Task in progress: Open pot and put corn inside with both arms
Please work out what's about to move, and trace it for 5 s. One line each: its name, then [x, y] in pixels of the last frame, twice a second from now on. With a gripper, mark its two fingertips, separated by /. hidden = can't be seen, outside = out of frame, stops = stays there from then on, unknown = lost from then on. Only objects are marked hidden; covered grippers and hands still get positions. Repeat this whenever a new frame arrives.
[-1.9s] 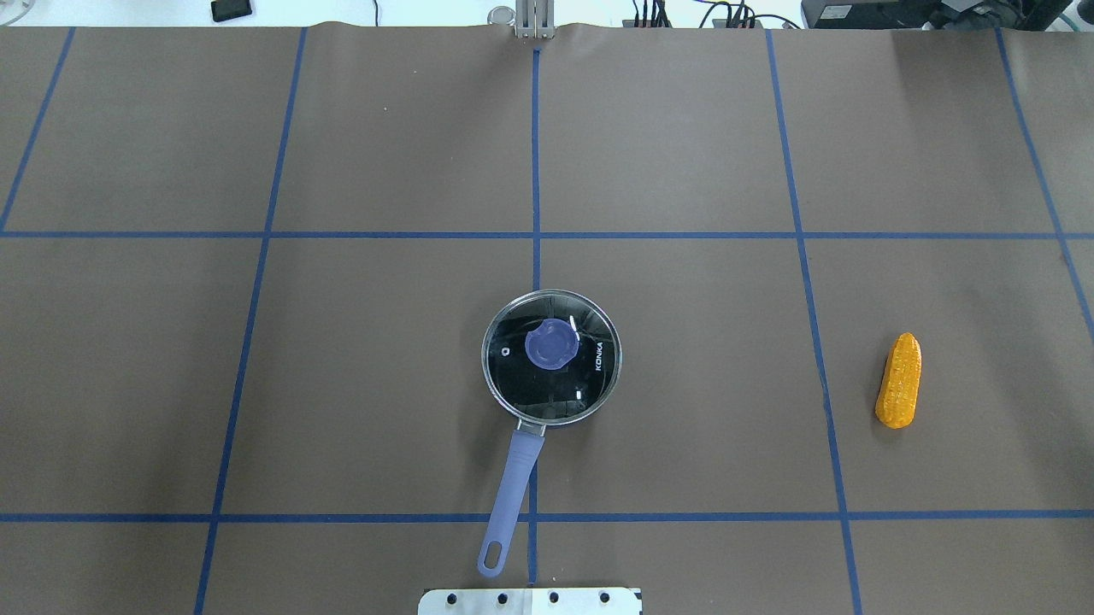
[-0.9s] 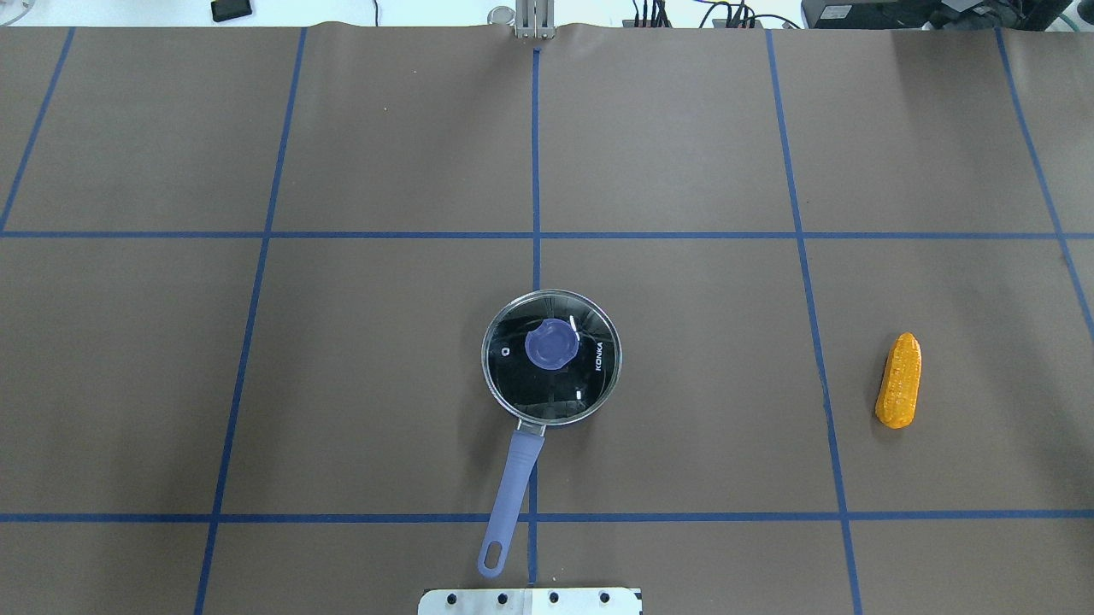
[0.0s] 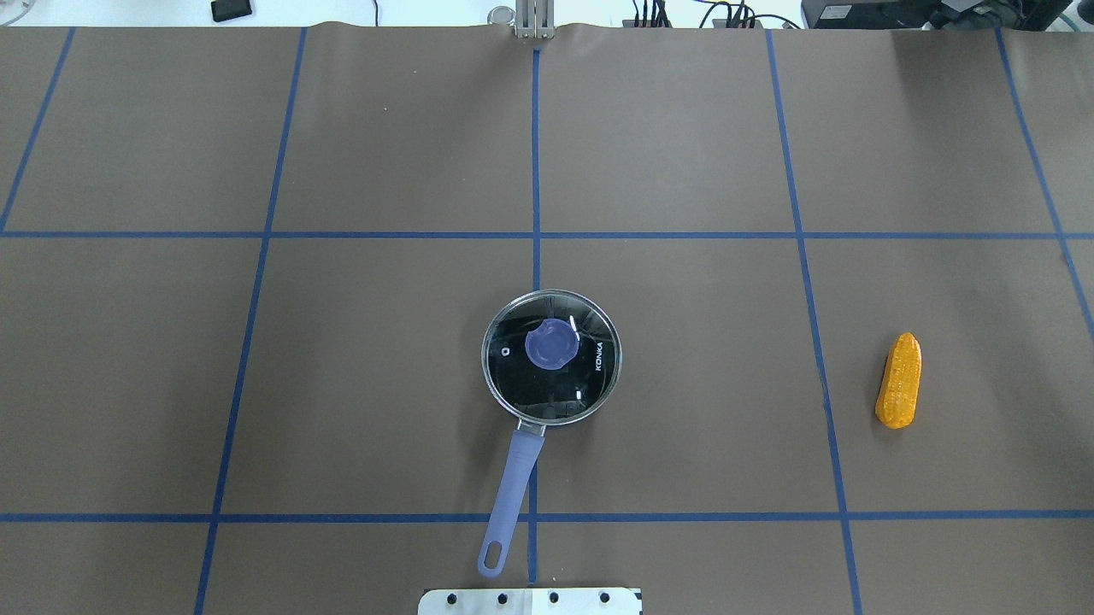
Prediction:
glass lid with blue knob: [550, 355] [550, 355] [550, 355] [550, 355] [550, 355] [550, 355] [550, 355] [551, 355] [552, 354] [552, 335] [473, 305]
robot's left gripper: outside [36, 185]/[98, 192] [286, 246]/[360, 246] [455, 300]/[531, 300] [513, 328]/[586, 329] [524, 349]/[597, 351] [523, 349]/[596, 351] [522, 346]/[592, 348] [528, 344]/[580, 346] [528, 329]/[579, 330] [443, 290]/[494, 298]
robot's right gripper: outside [1075, 199]/outside stops

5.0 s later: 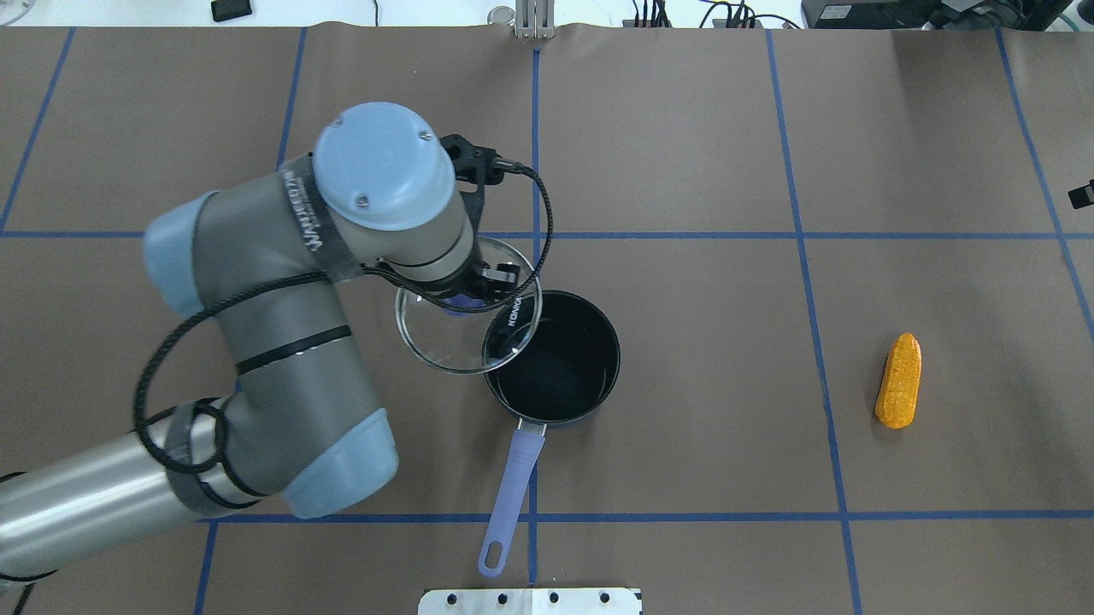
glass lid with blue knob: [468, 304] [279, 314] [187, 348] [126, 374] [120, 388] stops
robot's left gripper: [435, 289]/[486, 298] [250, 289]/[297, 310] [124, 333]/[165, 361] [95, 352]/[129, 381] [88, 366]/[118, 394] [67, 348]/[112, 385] outside outside outside stops
robot's right gripper: [1072, 200]/outside [1072, 201]/outside [1072, 201]/outside [1072, 203]/outside [1072, 203]/outside [1072, 203]/outside [1058, 197]/outside [1004, 219]/[1070, 214] [940, 296]/[1010, 298] [880, 349]/[944, 353] [875, 363]/[921, 365]

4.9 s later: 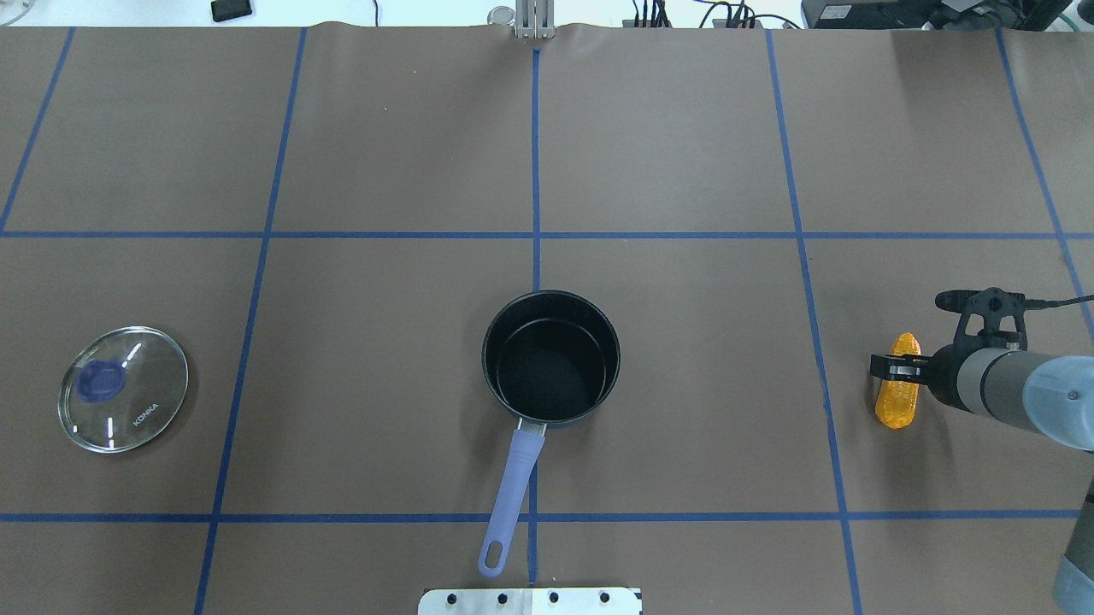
yellow corn cob: [899, 379] [824, 350] [741, 321] [592, 301] [543, 348] [529, 358] stops
robot's right gripper: [873, 361]/[926, 363] [863, 358]/[890, 359] [721, 300]/[748, 302] [561, 268]/[590, 273] [520, 295]/[575, 302] [545, 237]/[613, 245] [715, 153]/[780, 145] [934, 155]/[995, 136] [1092, 262]/outside outside outside

